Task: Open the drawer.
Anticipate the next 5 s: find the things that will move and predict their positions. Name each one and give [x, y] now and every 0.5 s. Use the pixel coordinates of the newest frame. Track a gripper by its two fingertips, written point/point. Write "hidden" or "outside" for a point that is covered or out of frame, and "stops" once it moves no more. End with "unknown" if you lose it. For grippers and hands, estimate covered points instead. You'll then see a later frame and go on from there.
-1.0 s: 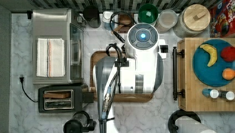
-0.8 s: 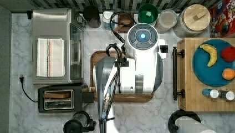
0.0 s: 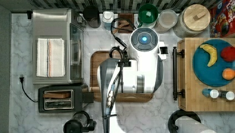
gripper: [146, 67]/[131, 56] [154, 70]/[137, 65] [166, 72]/[149, 69] [177, 73]/[159, 72] [184, 71]/[167, 72] [190, 70]/[172, 70] [185, 71]/[169, 72] [180, 76]/[164, 77] [179, 77]/[164, 77] [179, 77]/[164, 75] [178, 76]/[163, 73]

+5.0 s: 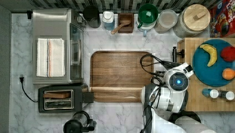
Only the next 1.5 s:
wooden drawer with black handle: [205, 74] [196, 74] [181, 74] [168, 74]
gripper: [178, 76]/[163, 73] [170, 72]/[156, 68] [147, 66]/[132, 65] [140, 67]/[125, 66]

